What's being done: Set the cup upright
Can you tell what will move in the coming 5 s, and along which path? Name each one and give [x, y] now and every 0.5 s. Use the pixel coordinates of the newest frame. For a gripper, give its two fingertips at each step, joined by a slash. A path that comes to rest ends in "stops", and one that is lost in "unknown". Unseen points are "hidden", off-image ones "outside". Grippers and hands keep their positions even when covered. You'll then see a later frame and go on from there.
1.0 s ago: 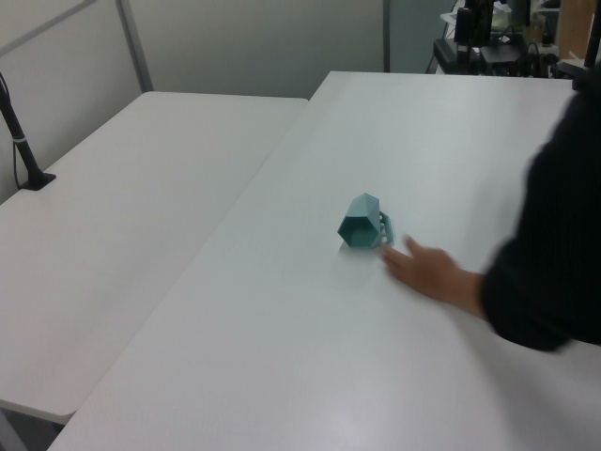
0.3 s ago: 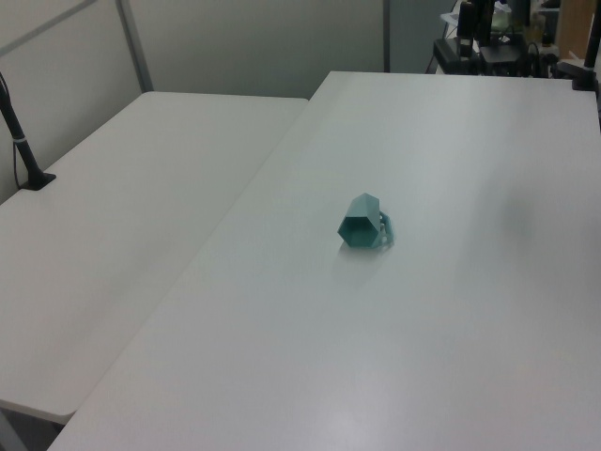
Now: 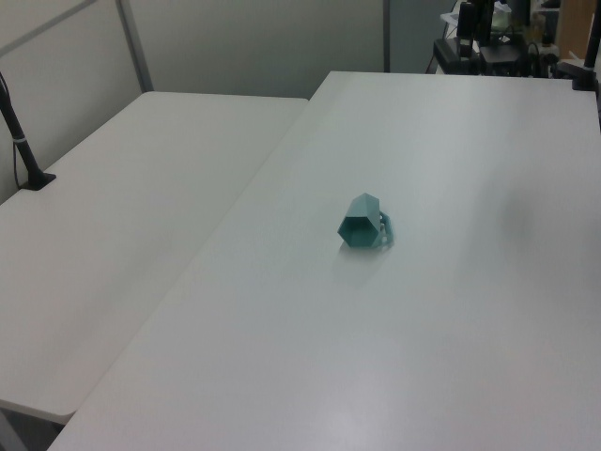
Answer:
teal faceted cup: [364, 224] [364, 224] [364, 224] [364, 224] [364, 224] [364, 224] hidden hidden hidden hidden [363, 177]
gripper: [480, 39]/[465, 54] [476, 42]/[463, 58] [438, 61]/[421, 83] [394, 116]/[374, 153] [375, 154]/[360, 198] [365, 184]/[357, 228] [360, 187]/[355, 229] [358, 200]/[356, 220] [355, 202]/[355, 210] [355, 191]/[355, 193] [368, 163]/[368, 166]

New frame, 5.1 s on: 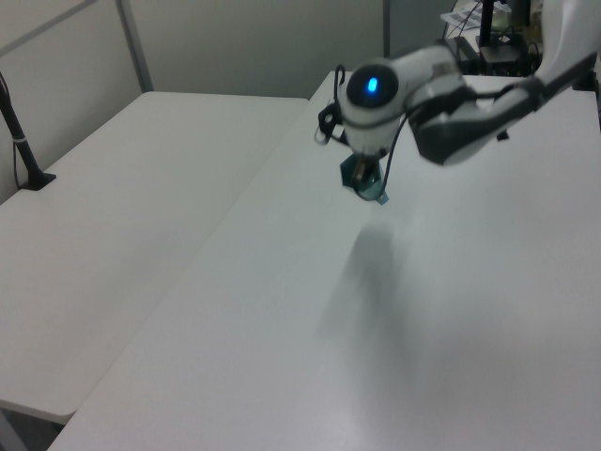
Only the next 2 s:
teal faceted cup: [363, 177] [410, 153] [443, 165] [446, 174] [446, 178]
gripper: [371, 161]/[370, 164] [421, 138]/[420, 139] [450, 155]/[449, 156] [452, 165]/[451, 166] [451, 166]/[448, 169]

